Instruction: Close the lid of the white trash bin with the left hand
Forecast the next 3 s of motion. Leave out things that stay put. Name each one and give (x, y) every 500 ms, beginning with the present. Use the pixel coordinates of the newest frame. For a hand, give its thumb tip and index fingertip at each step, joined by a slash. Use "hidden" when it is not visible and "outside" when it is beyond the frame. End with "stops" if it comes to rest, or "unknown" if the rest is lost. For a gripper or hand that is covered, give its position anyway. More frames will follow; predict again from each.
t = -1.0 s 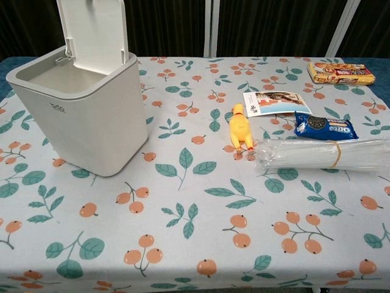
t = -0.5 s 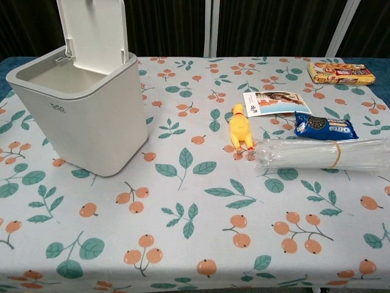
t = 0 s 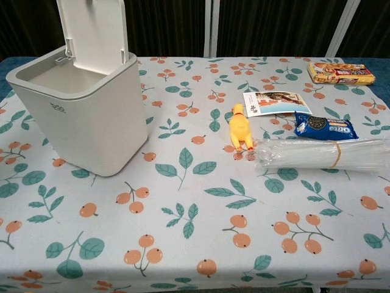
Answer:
white trash bin lid: (93, 31) (93, 31) (89, 30) (76, 40) (69, 63) (74, 70) (74, 70)
left robot hand: outside outside outside outside (67, 17)/(49, 60) (64, 28)/(49, 72) (62, 21)/(49, 65)

